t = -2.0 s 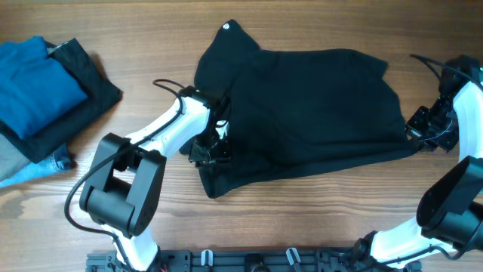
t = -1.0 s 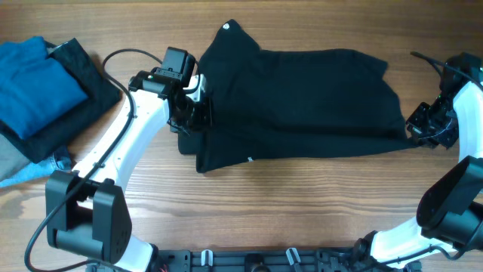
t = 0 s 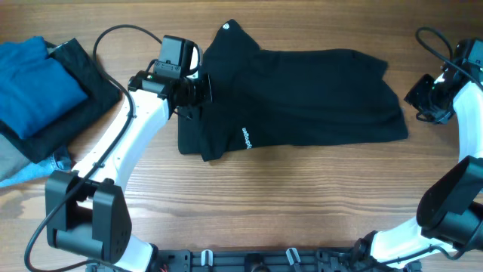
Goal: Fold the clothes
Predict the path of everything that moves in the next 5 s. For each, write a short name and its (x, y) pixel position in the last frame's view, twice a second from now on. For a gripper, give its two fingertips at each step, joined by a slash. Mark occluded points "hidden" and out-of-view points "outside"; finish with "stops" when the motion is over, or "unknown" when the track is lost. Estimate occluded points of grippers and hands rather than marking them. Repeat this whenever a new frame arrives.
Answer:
black shirt with white logo: (285, 98) (285, 98) (285, 98) (285, 98) (285, 98) (285, 110) (286, 128) (288, 134) stops
robot's left gripper: (206, 90)/(207, 90) (208, 87)/(209, 87) (195, 94)/(215, 92) (187, 121)/(210, 119) (187, 137)/(209, 135) (173, 158)/(193, 155) (163, 176)/(180, 173) (151, 146)/(185, 139) (179, 63)/(211, 60) (209, 68)/(233, 68) (220, 69)/(240, 70)
robot's right gripper: (410, 99)/(423, 110) (400, 112)/(413, 123) (390, 126)/(402, 136) (390, 127)/(404, 138) (399, 131)/(413, 141) (399, 144)/(410, 151) (408, 177)/(414, 182) (416, 135)/(442, 160) (397, 107)/(425, 130) (388, 104)/(414, 127) (385, 109)/(411, 132)

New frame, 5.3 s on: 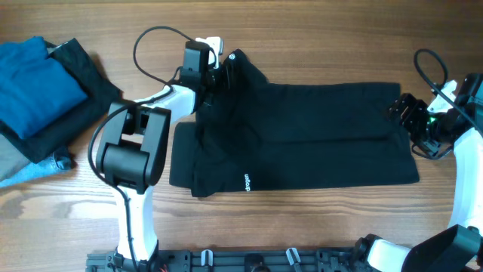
black shirt with white logo: (288, 134) (288, 134) (288, 134) (288, 134) (288, 134) (288, 135) (288, 135) (288, 136) (291, 143) (290, 154) (290, 159)
robot's left gripper: (224, 68)/(239, 69) (216, 65)/(245, 66) (212, 63)/(243, 67) (230, 68)/(232, 68) (233, 76)/(233, 76) (231, 78)/(231, 78) (230, 83)/(230, 83) (222, 73)/(222, 73) (216, 99)/(216, 99) (211, 131)/(211, 131) (208, 145)/(208, 145)
robot's right gripper: (384, 112)/(410, 135) (383, 112)/(409, 136) (383, 112)/(409, 136) (385, 108)/(412, 131) (398, 74)/(425, 93) (385, 72)/(410, 85) (379, 80)/(392, 86) (389, 86)/(389, 86) (407, 104)/(407, 104) (416, 129)/(417, 129) (427, 143)/(427, 143)

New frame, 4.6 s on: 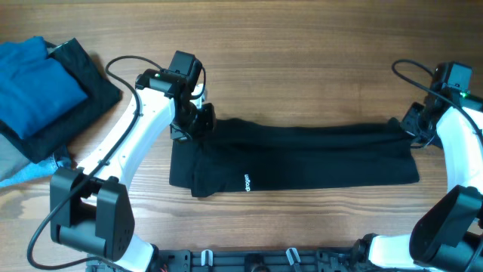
black shirt with white logo: (290, 157) (290, 159) (290, 160) (290, 160) (290, 161) (290, 161) (283, 155) (258, 147) (241, 142) stops
robot's left gripper: (209, 138)/(209, 138) (210, 145)/(210, 145) (210, 138)/(210, 138) (205, 168)/(211, 167) (200, 156)/(220, 155) (199, 162)/(220, 158) (198, 152)/(217, 145) (160, 130)/(174, 117) (156, 132)/(171, 117) stops
robot's right gripper: (421, 135)/(421, 135) (427, 144)/(428, 144) (432, 146)/(433, 146) (421, 146)/(437, 156) (397, 134)/(422, 148) (383, 141)/(406, 154) (379, 141)/(401, 154) (358, 137)/(379, 147) (346, 137)/(363, 144) (353, 144)/(354, 145) (368, 160)/(386, 168)

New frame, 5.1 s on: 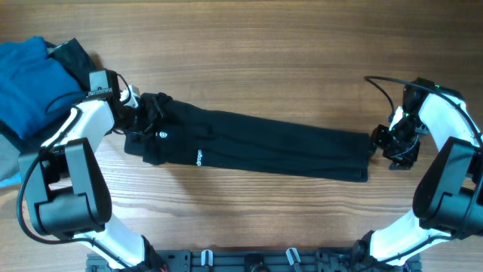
black shirt with white logo: (241, 142) (241, 142) (241, 142) (245, 140) (268, 134) (250, 135) (248, 135) (245, 135) (243, 135) (244, 135) (247, 136)
robot's left gripper: (156, 132)/(171, 118) (156, 132)/(171, 118) (155, 132)/(171, 117) (155, 131)/(172, 115) (149, 129)/(168, 112) (149, 133)/(169, 116) (149, 134)/(169, 117) (149, 134)/(169, 117) (147, 134)/(170, 117) (168, 138)/(196, 129) (192, 136)/(195, 136)
robot's right gripper: (367, 158)/(390, 168) (350, 149)/(374, 159) (343, 156)/(358, 164) (352, 150)/(353, 151) (373, 123)/(374, 124) (313, 120)/(315, 120) (287, 127)/(289, 128) (268, 130)/(287, 130) (270, 123)/(291, 124) (273, 125)/(294, 127) (287, 133)/(310, 134)

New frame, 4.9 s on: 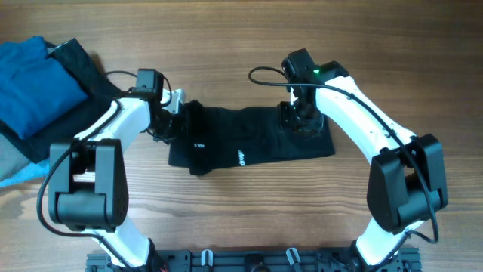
black shirt with white logo: (248, 136) (242, 137) (201, 130) (226, 128) (248, 136) (254, 137) (245, 136) (234, 136) (224, 134) stops
robot's left gripper: (189, 136)/(197, 134) (180, 138)/(180, 138) (143, 104)/(144, 104) (253, 106)/(254, 106) (267, 127)/(284, 128) (211, 91)/(229, 88) (217, 123)/(235, 121) (201, 140)/(220, 134) (179, 128)/(198, 116) (174, 88)/(195, 82) (180, 113)/(200, 107)
robot's right gripper: (282, 132)/(304, 133) (319, 125)/(342, 129) (356, 123)/(379, 130) (355, 123)/(378, 129) (353, 123)/(376, 129) (299, 118)/(315, 119) (272, 133)/(287, 130) (290, 129)/(308, 125) (318, 127)/(340, 127) (262, 145)/(275, 142) (237, 158)/(251, 153)

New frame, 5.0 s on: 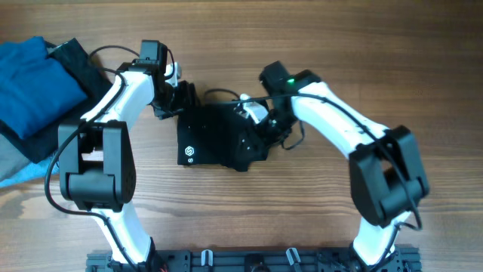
black shirt with white logo: (223, 134) (222, 149) (222, 152) (222, 152) (223, 153) (173, 114) (123, 75) (79, 59) (41, 80) (26, 88) (26, 88)
robot's left gripper: (180, 113)/(200, 107) (174, 164)/(196, 156) (164, 138)/(189, 127) (184, 126)/(210, 120) (210, 144)/(224, 141) (216, 146)/(216, 146) (146, 65)/(147, 65) (34, 56)/(34, 55) outside outside (6, 24)/(45, 2)
robot's right gripper: (237, 158)/(251, 153) (262, 126)/(281, 120) (307, 127)/(329, 126) (313, 126)/(334, 126) (313, 126)/(334, 126) (313, 127)/(334, 126) (316, 128)/(337, 127) (316, 129)/(338, 128) (317, 131)/(338, 130) (316, 132)/(339, 131) (294, 122)/(325, 124)

